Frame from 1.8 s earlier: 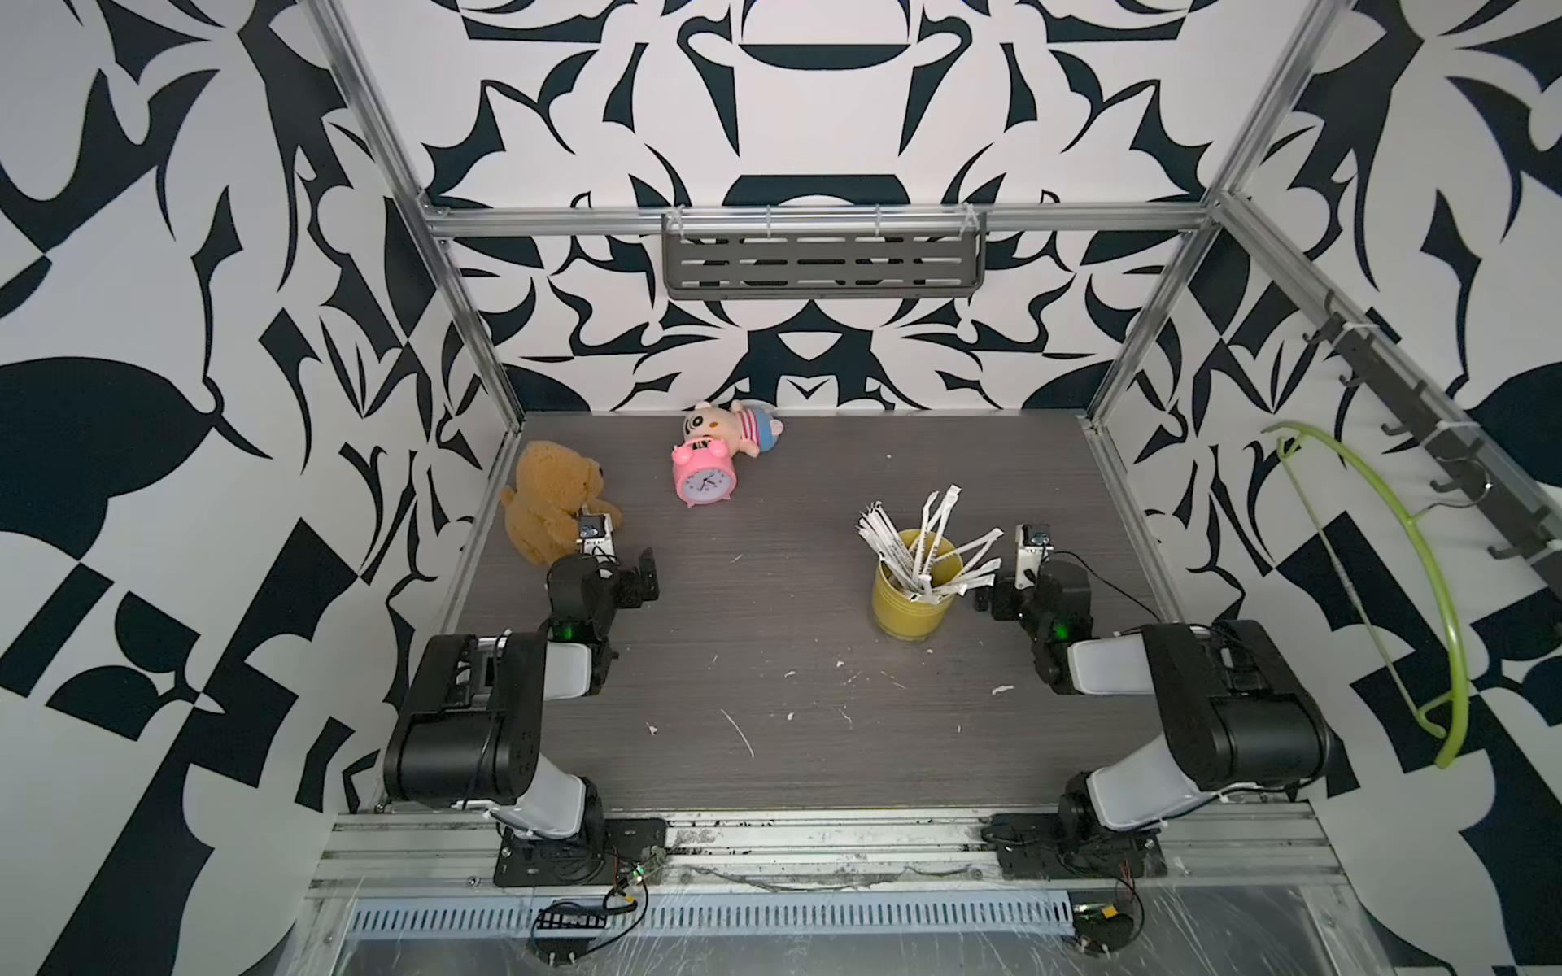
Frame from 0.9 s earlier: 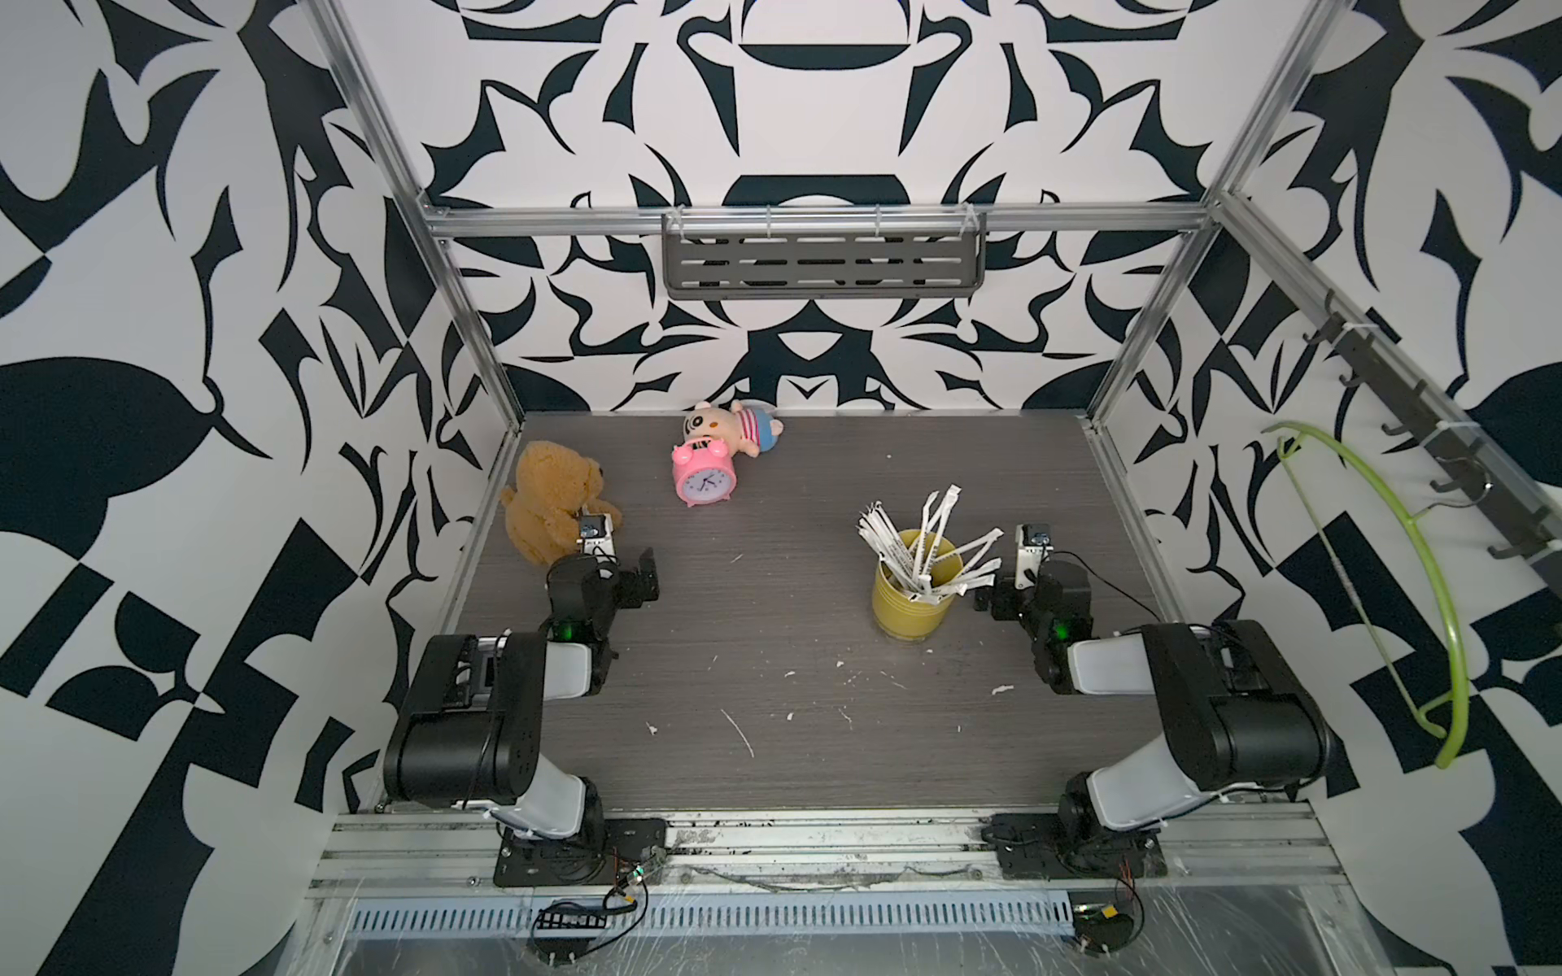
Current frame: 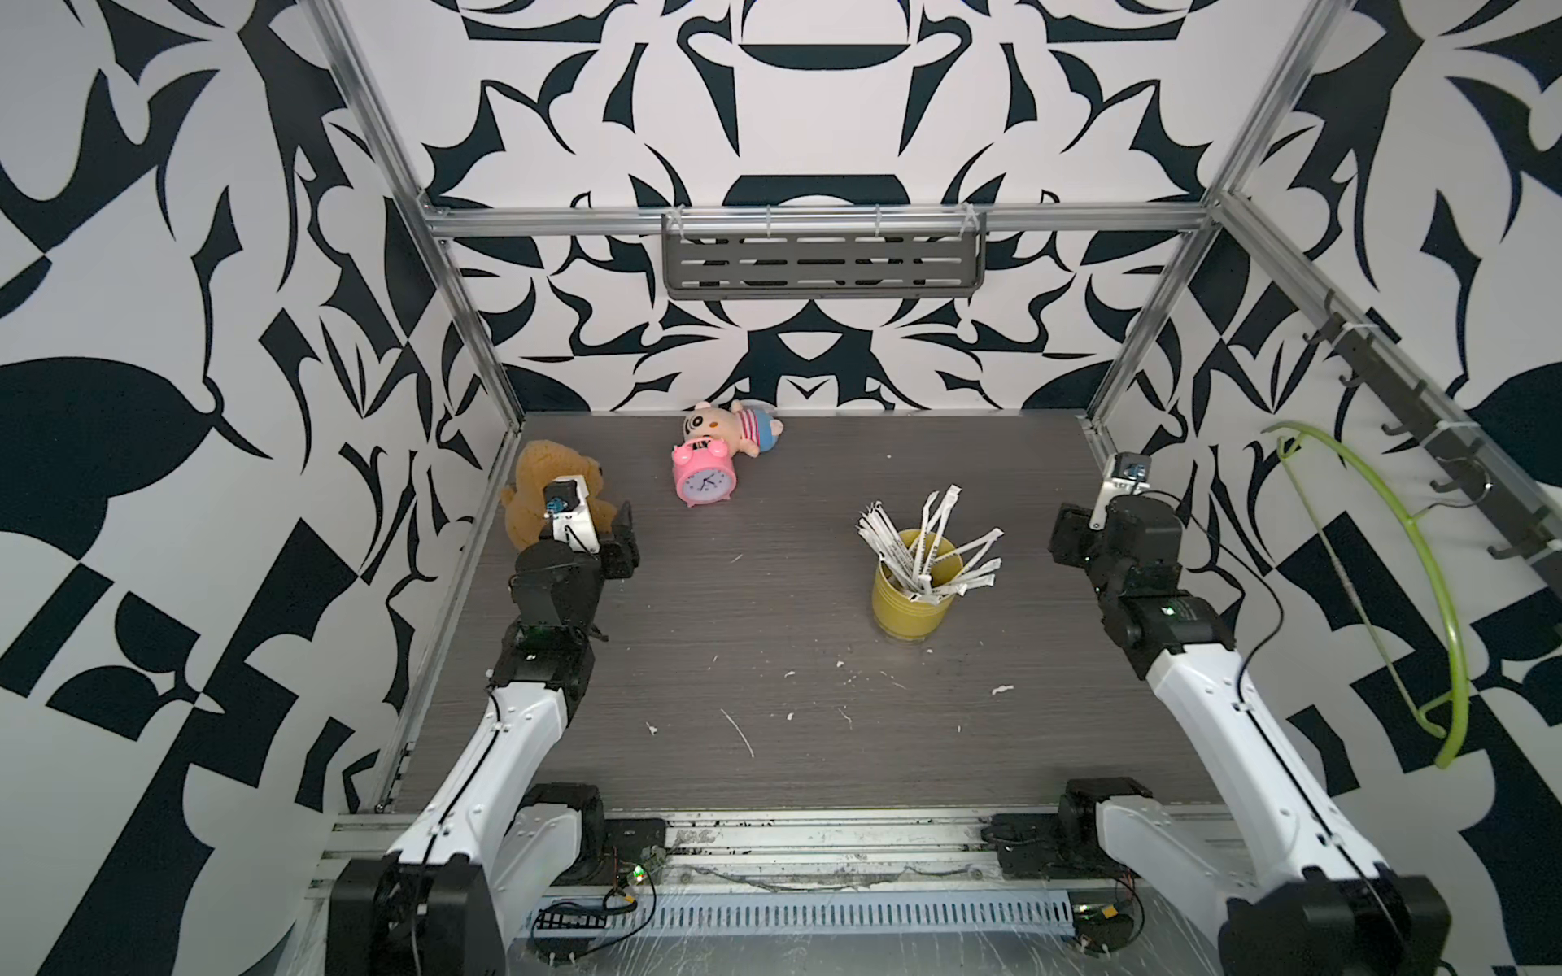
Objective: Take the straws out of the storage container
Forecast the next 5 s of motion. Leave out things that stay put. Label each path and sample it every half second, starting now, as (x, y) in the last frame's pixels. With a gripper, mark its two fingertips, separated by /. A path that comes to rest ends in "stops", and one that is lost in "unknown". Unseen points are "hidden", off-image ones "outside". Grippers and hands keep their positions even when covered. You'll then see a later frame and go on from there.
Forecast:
white paper-wrapped straw: (920, 551) (920, 551) (920, 551) (920, 551) (920, 550) (920, 548) (914, 525) (899, 473) (776, 538) (705, 639) (700, 658)
robot's left gripper: (585, 508)/(628, 505) (776, 475)/(807, 487) (906, 488)/(928, 498) (911, 504)/(930, 512) (919, 506)/(935, 513) (928, 507)/(931, 508) (928, 476)/(928, 476) (922, 403)/(922, 403) (741, 456)/(741, 457) (711, 583)/(711, 583) (703, 588)/(703, 588)
robot's right gripper: (1062, 507)/(1106, 515) (1021, 476)/(1037, 477) (1003, 498)/(1021, 498) (999, 507)/(1017, 507) (997, 510)/(1015, 511) (998, 510)/(1015, 510) (1002, 502)/(1019, 502) (1012, 495)/(1029, 495) (990, 487)/(1004, 486) (936, 499)/(950, 497) (936, 498)/(950, 496)

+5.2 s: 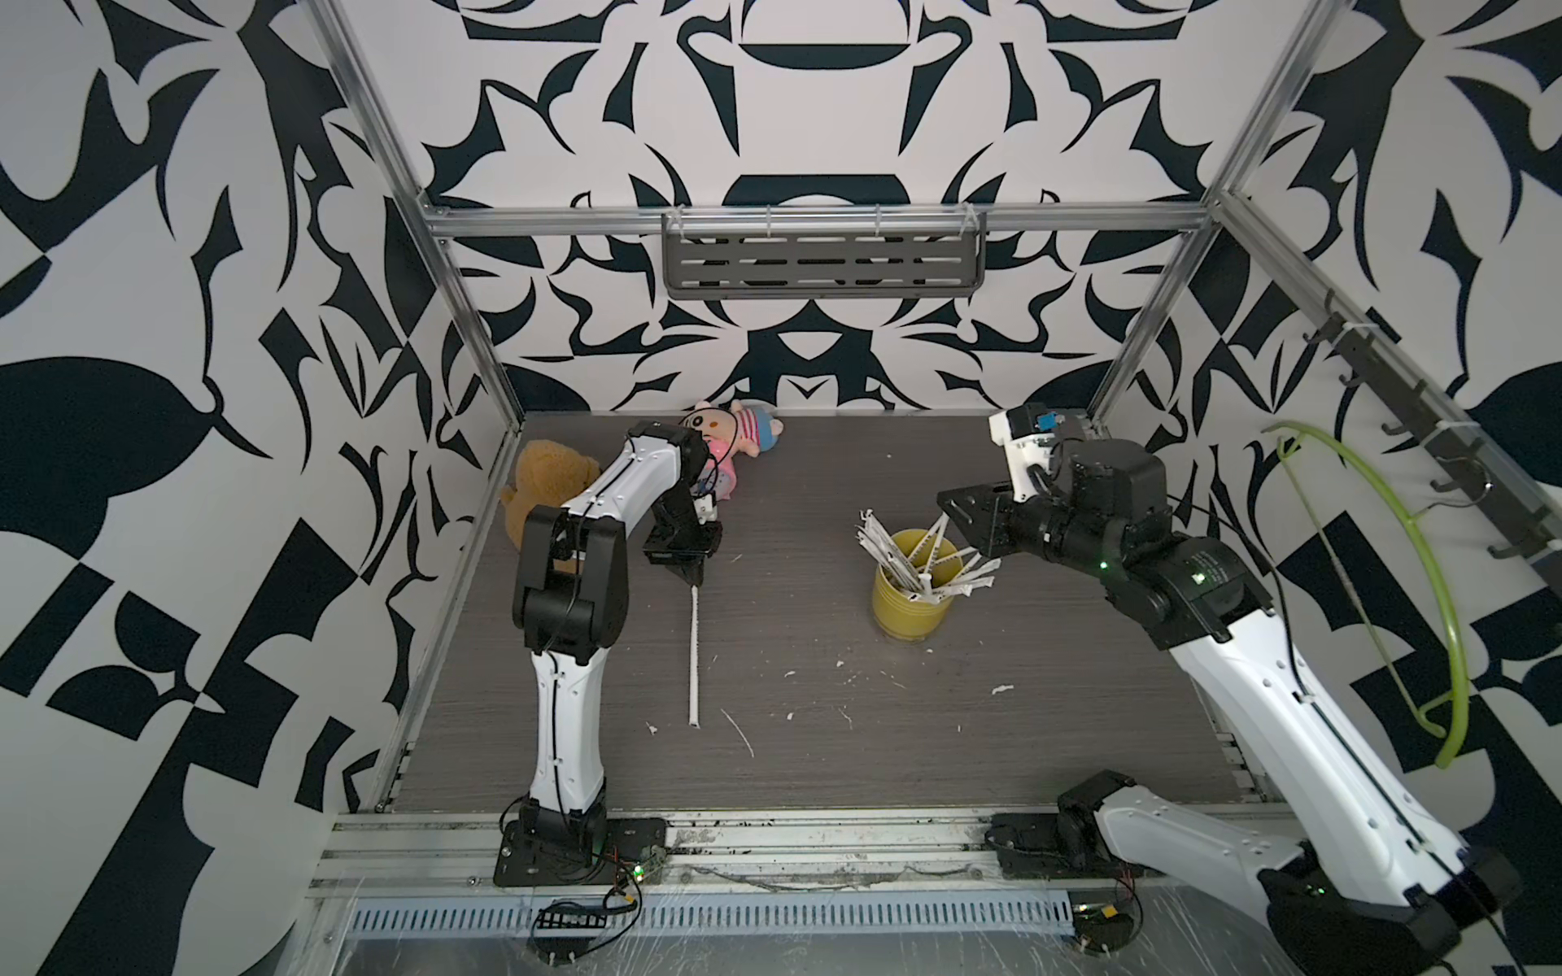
robot's left gripper: (698, 586)/(699, 586) (699, 589)/(703, 589) (697, 586)/(707, 587) (716, 514)/(731, 516) (769, 534)/(797, 564) (797, 551)/(821, 587) stops

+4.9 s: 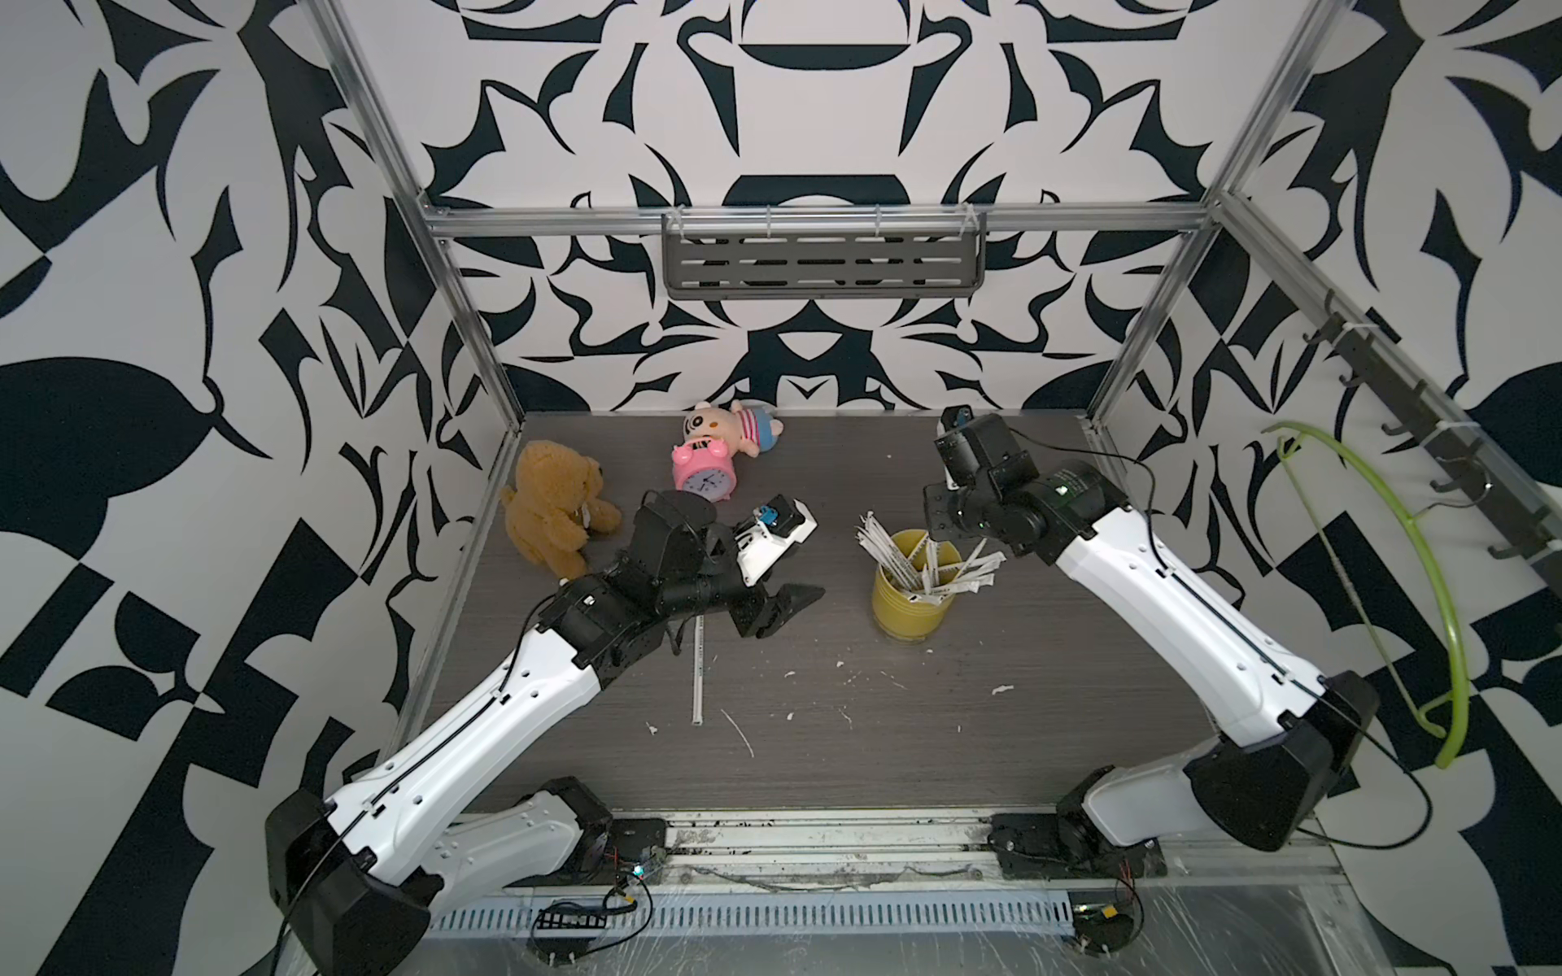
white paper-wrapped straw: (930, 556) (937, 542) (886, 536) (835, 531) (795, 563) (758, 604) (720, 646) (713, 651) (705, 648) stops
robot's left gripper: (797, 550)/(821, 590) (796, 549)/(820, 590) (789, 544)/(815, 585) (734, 551)/(769, 586) (669, 592)/(708, 615) stops
robot's right gripper: (943, 505)/(943, 505) (950, 480)/(950, 480) (948, 441)/(948, 441) (857, 469)/(857, 469) (732, 565)/(732, 565) (723, 576)/(723, 576) (723, 591)/(723, 591) (720, 586)/(720, 586) (715, 591)/(715, 591) (705, 587)/(710, 587) (711, 600)/(719, 600)

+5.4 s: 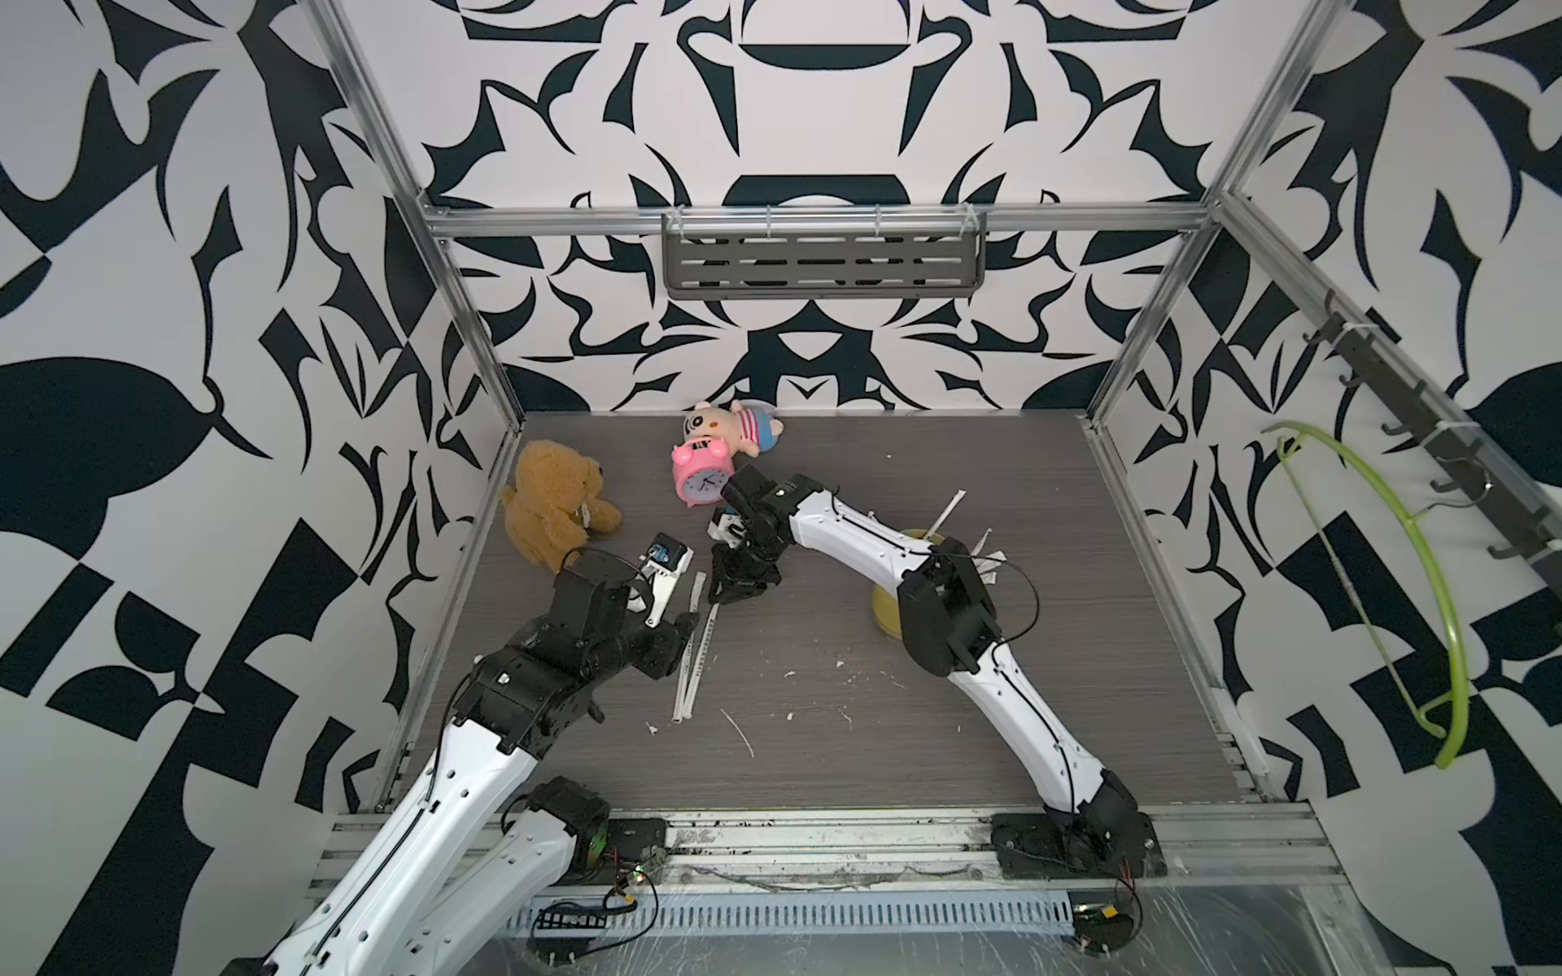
robot's left gripper: (657, 594)/(695, 617) (657, 594)/(695, 617) (656, 594)/(694, 616) (655, 593)/(694, 616) (654, 593)/(692, 615) (653, 593)/(692, 615) (656, 588)/(693, 606) (753, 517)/(786, 537) (893, 468)/(918, 491) (927, 500)/(946, 519) (937, 510)/(946, 519)
robot's right gripper: (711, 602)/(722, 602) (698, 605)/(710, 605) (704, 606)/(718, 605) (713, 601)/(727, 599) (716, 610)/(732, 608) (694, 608)/(709, 608) (699, 588)/(715, 586) (820, 430)/(839, 427) (960, 488)/(989, 488) (990, 503)/(1023, 503) (969, 513)/(1005, 515)

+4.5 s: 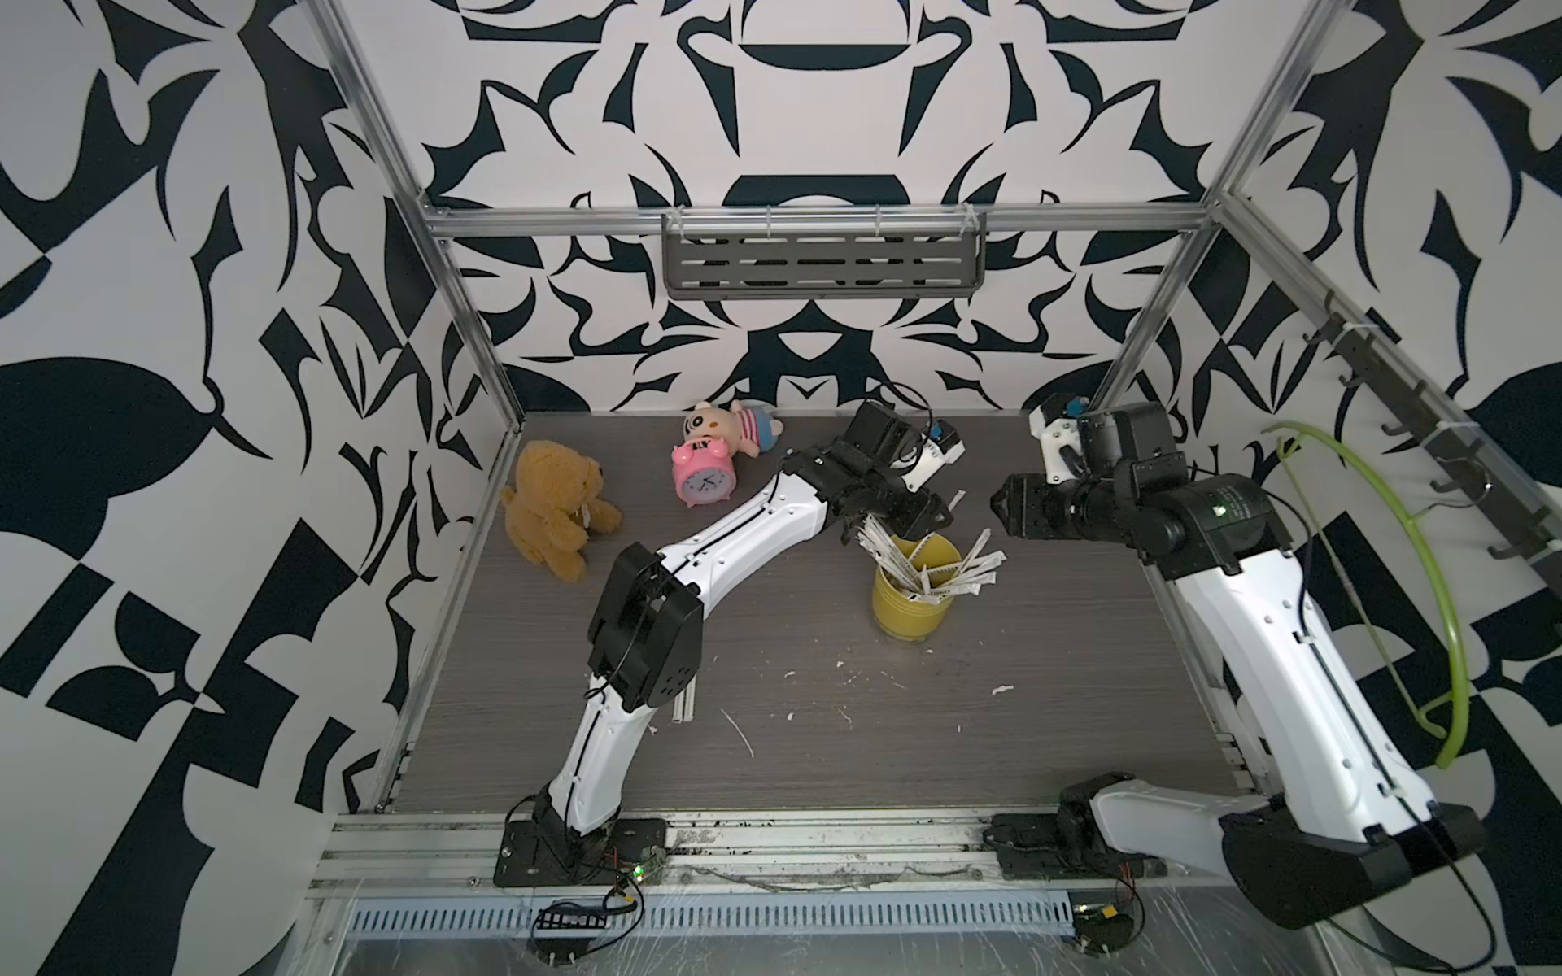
white paper-wrapped straw: (923, 544) (923, 544) (923, 544) (928, 514) (906, 479) (856, 465) (779, 560) (703, 654) stops
robot's left gripper: (927, 501)/(946, 519) (937, 510)/(946, 519) (942, 520)/(945, 523) (945, 498)/(945, 499) (948, 440)/(949, 441) (841, 420)/(842, 421) (700, 561)/(701, 561) (709, 596)/(710, 596) stops
robot's right gripper: (990, 503)/(1023, 503) (969, 513)/(1005, 515) (968, 510)/(1006, 512) (967, 505)/(1004, 507) (967, 481)/(1002, 483) (878, 493)/(906, 482) (750, 576)/(781, 553) stops

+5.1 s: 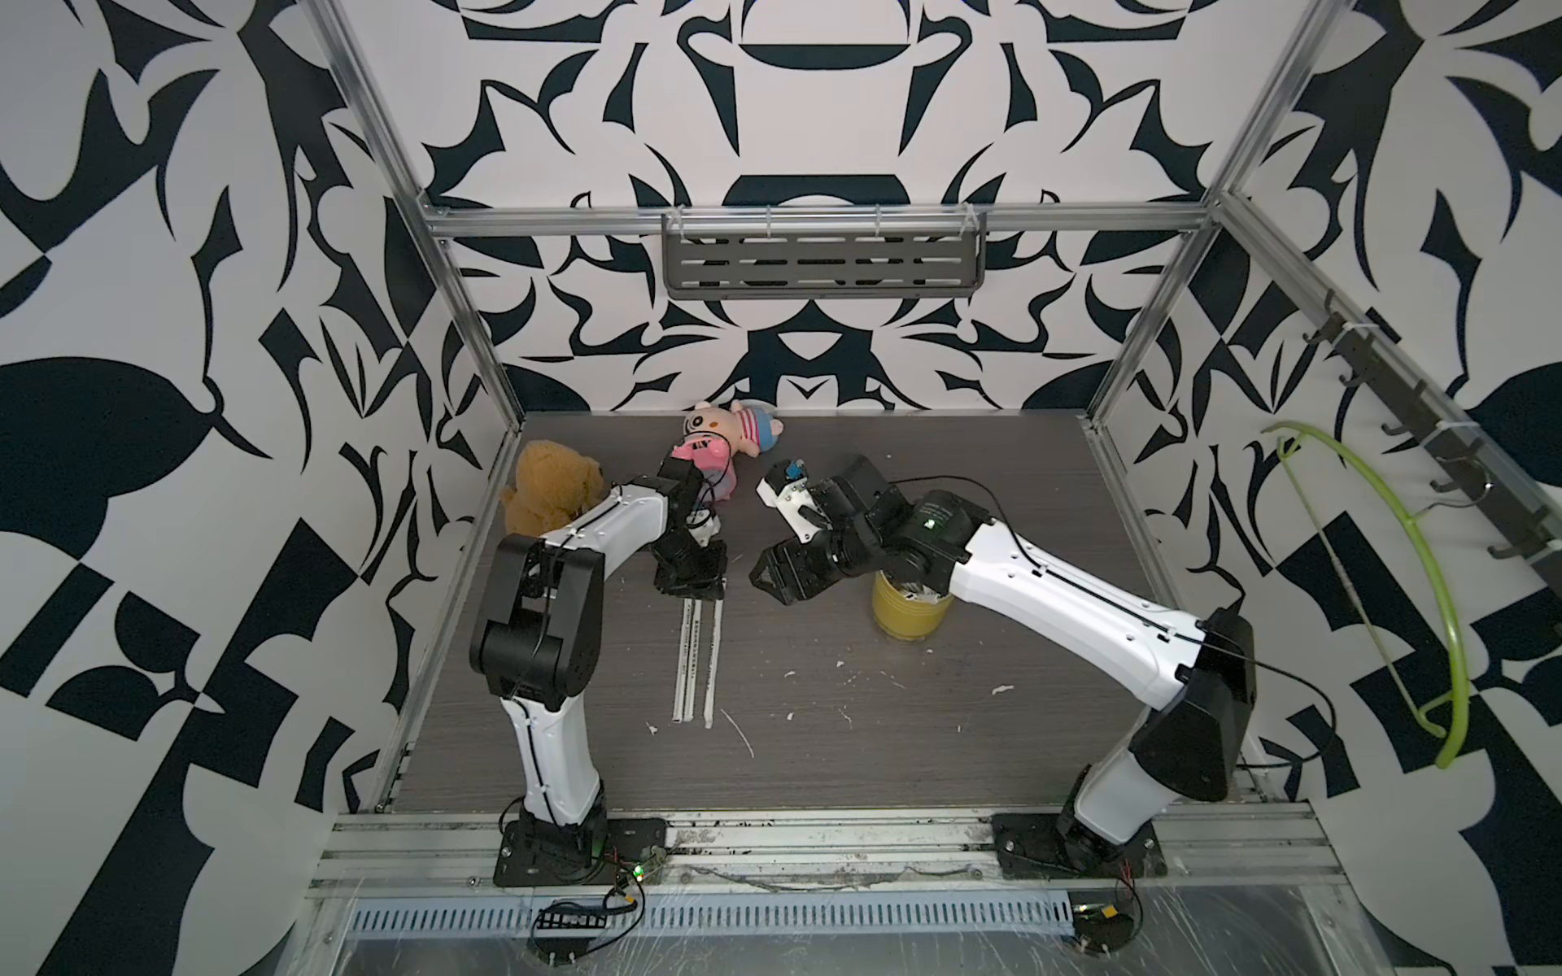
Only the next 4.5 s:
robot's left gripper: (716, 597)/(723, 597) (740, 528)/(752, 529) (812, 541)/(825, 554) stops
robot's right gripper: (753, 581)/(784, 564) (866, 516)/(900, 503) (920, 544)/(952, 527) (883, 549)/(904, 534) (887, 540)/(903, 529) (881, 534)/(896, 523) (878, 533)/(894, 519) (879, 533)/(886, 527) (897, 515)/(898, 513) (916, 490)/(917, 489)

